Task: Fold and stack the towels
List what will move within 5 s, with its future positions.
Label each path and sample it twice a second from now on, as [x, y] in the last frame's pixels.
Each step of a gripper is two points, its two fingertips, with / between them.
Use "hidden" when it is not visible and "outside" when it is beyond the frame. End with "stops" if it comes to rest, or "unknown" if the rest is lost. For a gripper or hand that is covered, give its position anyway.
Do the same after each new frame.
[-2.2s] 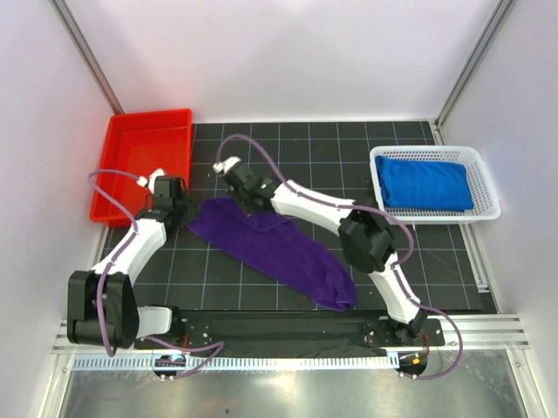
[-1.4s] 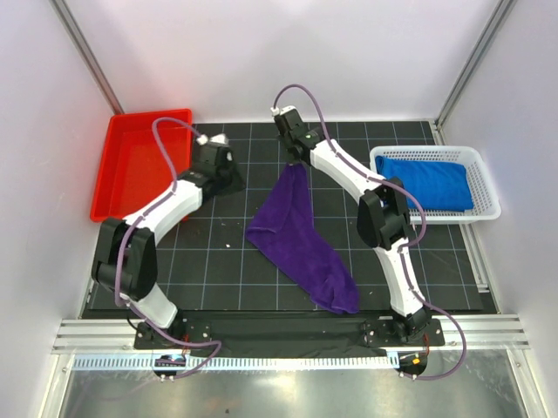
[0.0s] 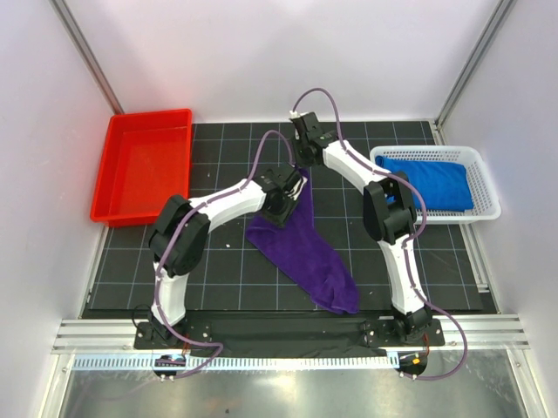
purple towel: [300, 244] [300, 244] [300, 244] [299, 237] [296, 225] [292, 223] [291, 222] [291, 222] [291, 222] [291, 221] [290, 205]
left gripper: [269, 222]/[282, 227] [270, 220]/[283, 225] [272, 224]/[282, 229] [259, 210]/[265, 212] [234, 186]/[240, 182] [242, 188]/[253, 184] [256, 187]/[267, 187] [252, 192]/[264, 192] [254, 191]/[263, 190] [256, 182]/[261, 181] [239, 161]/[243, 160]
right gripper: [302, 168]/[306, 168] [306, 171]/[310, 171] [308, 172]/[312, 172] [306, 167]/[309, 167] [300, 155]/[303, 158] [298, 152]/[301, 156] [297, 150]/[300, 153] [297, 150]/[300, 153] [297, 150]/[300, 153] [299, 150]/[302, 154] [309, 127]/[311, 131]

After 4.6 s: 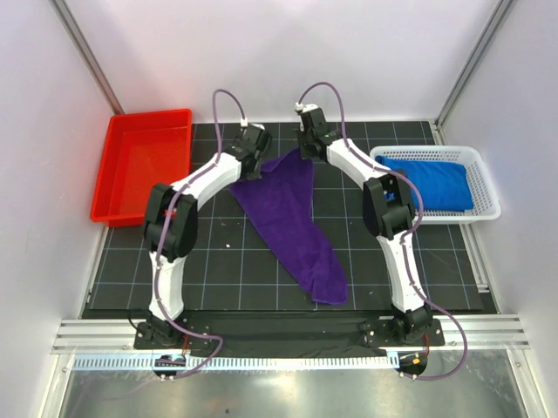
purple towel: [290, 220] [290, 201] [278, 172] [276, 173] [277, 175] [273, 170] [272, 161] [269, 163] [261, 186] [259, 205] [261, 218]
left gripper: [256, 179]/[261, 178] [234, 156]/[237, 154] [208, 140]/[211, 136] [194, 139]/[194, 135] [207, 109]/[208, 104] [217, 105]/[219, 101] [225, 107]/[227, 104] [206, 124]/[206, 120] [177, 144]/[176, 140] [166, 168]/[163, 163] [163, 188]/[161, 183]
right gripper: [300, 151]/[303, 154] [311, 120]/[313, 124] [317, 107]/[318, 112] [343, 104]/[343, 109] [335, 87]/[335, 91] [317, 99]/[318, 103] [315, 103]/[316, 106] [329, 109]/[329, 113] [341, 125]/[340, 129] [349, 140]/[348, 145] [356, 158]/[354, 162]

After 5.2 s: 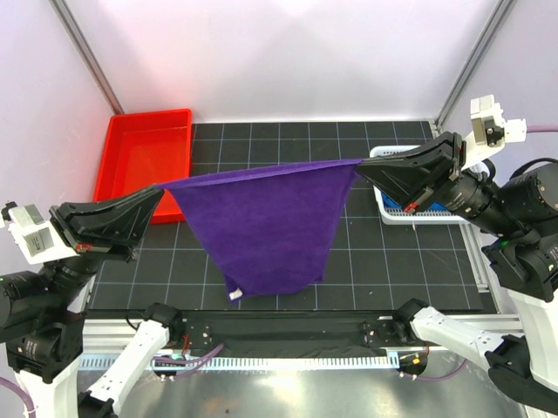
purple towel: [262, 223] [262, 212] [268, 197] [272, 182] [271, 181] [273, 182] [272, 181] [274, 176] [275, 172] [274, 182] [274, 185]
left gripper: [163, 191]/[160, 186] [193, 131]/[193, 127] [222, 118]/[224, 115] [226, 114]/[228, 110] [230, 108]/[232, 104] [233, 112]/[235, 109] [232, 110]/[234, 107] [232, 107]/[234, 103] [232, 105]/[234, 101] [233, 121]/[234, 118] [228, 130]/[229, 127]
right gripper: [357, 163]/[356, 167] [311, 122]/[311, 126] [304, 106]/[305, 109] [312, 102]/[313, 106] [315, 105]/[316, 108] [315, 102]/[316, 106] [315, 100]/[316, 104] [315, 95]/[316, 98] [315, 91]/[316, 95] [313, 119]/[314, 122] [315, 124]/[316, 127]

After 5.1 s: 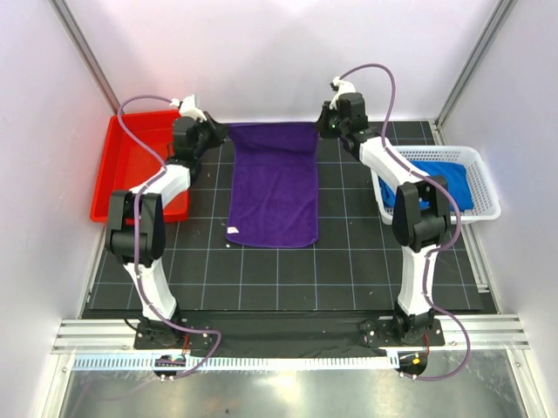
purple towel: [274, 185] [273, 194] [273, 199] [273, 203] [273, 205] [273, 206] [273, 206] [273, 206] [274, 207] stops
left gripper: [227, 132]/[228, 128] [227, 156]/[229, 153] [227, 177]/[229, 174] [226, 189]/[228, 186] [226, 194]/[227, 190] [224, 196]/[226, 192] [223, 202]/[225, 199] [224, 210]/[226, 206] [223, 211]/[225, 207] [223, 219]/[225, 215] [224, 231]/[226, 228]
right gripper: [316, 125]/[316, 128] [315, 149]/[316, 152] [316, 168]/[317, 171] [316, 179]/[317, 183] [316, 186]/[317, 189] [316, 192]/[317, 195] [317, 198]/[317, 201] [317, 205]/[318, 209] [317, 207]/[317, 210] [317, 217]/[318, 221] [317, 224]/[317, 227]

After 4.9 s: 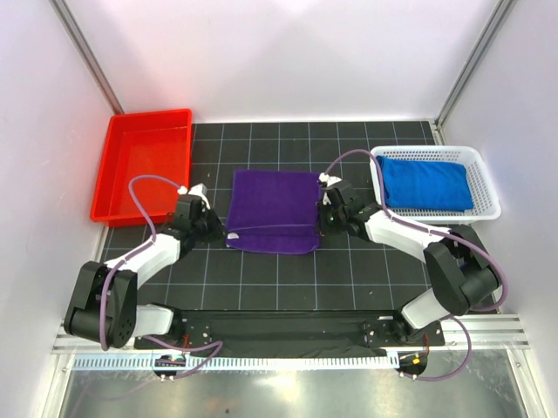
left gripper: [224, 233]/[226, 230] [224, 225]/[225, 221] [223, 222]/[225, 219] [222, 233]/[227, 226] [223, 235]/[232, 226] [225, 244]/[235, 237] [226, 248]/[235, 242] [224, 246]/[232, 240] [227, 243]/[237, 236] [231, 252]/[239, 245] [229, 240]/[238, 232]
right gripper: [316, 226]/[317, 229] [317, 218]/[318, 222] [317, 218]/[318, 221] [317, 229]/[319, 236] [314, 230]/[317, 240] [312, 242]/[316, 251] [316, 247]/[320, 255] [310, 229]/[314, 239] [316, 246]/[320, 255] [319, 245]/[322, 252] [320, 221]/[324, 231]

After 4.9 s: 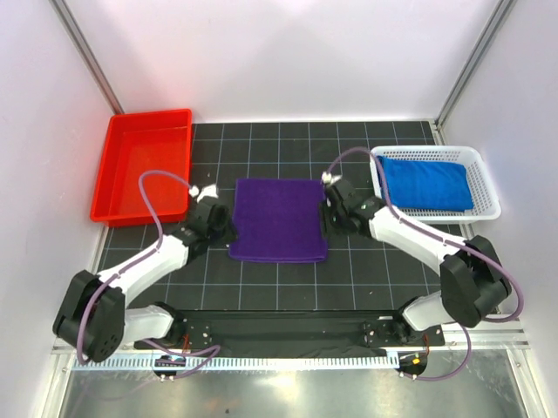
left gripper: [228, 245]/[238, 237] [230, 215]/[238, 210] [231, 186]/[239, 183] [224, 179]/[235, 177] [231, 180]/[242, 176] [237, 184]/[246, 181] [239, 185]/[246, 183] [240, 185]/[246, 182] [241, 183]/[246, 180] [243, 180]/[246, 178] [241, 171]/[244, 168]
right gripper: [321, 226]/[324, 236] [317, 201]/[323, 209] [314, 177]/[321, 182] [318, 174]/[327, 176] [311, 180]/[321, 183] [313, 185]/[322, 187] [319, 181]/[325, 184] [319, 179]/[324, 183] [319, 178]/[323, 182] [320, 177]/[323, 181] [322, 170]/[324, 174]

